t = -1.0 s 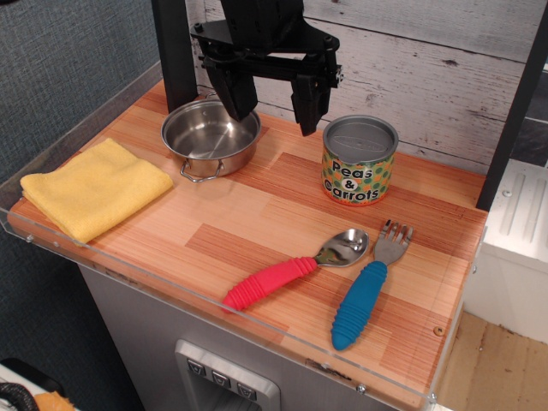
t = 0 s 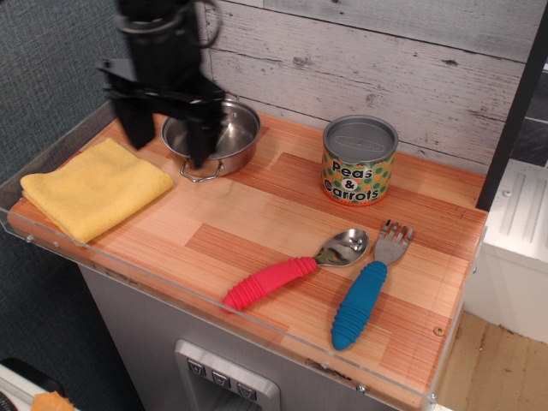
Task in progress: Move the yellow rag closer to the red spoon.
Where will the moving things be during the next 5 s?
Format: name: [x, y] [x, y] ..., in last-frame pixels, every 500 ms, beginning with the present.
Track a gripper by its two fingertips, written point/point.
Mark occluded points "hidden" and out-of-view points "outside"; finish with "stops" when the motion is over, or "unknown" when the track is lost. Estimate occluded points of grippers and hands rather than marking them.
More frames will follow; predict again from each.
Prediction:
yellow rag: [96, 188] [96, 188] [96, 188] [96, 191] [96, 194] [125, 212] [160, 229] [198, 235] [213, 239] stops
black robot gripper: [141, 148]/[200, 166] [102, 160]/[145, 177] [71, 174]/[94, 185] [82, 186]/[94, 191] [90, 197]/[100, 200] [119, 218]/[129, 221] [156, 231]/[166, 234] [192, 238]/[203, 241] [208, 244]/[219, 247] [198, 233]/[221, 235] [183, 202]/[242, 210]

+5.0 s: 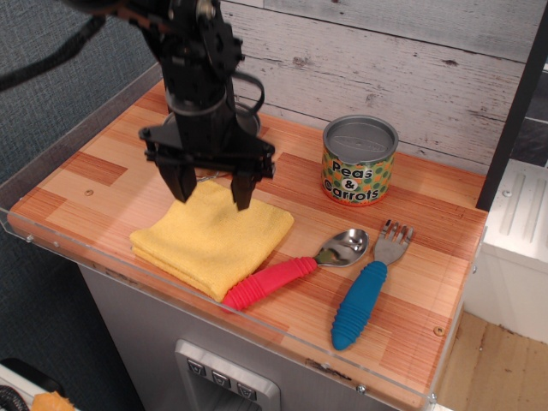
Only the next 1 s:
black robot gripper: [183, 202]/[242, 210] [218, 188]/[284, 202] [261, 186]/[330, 206]

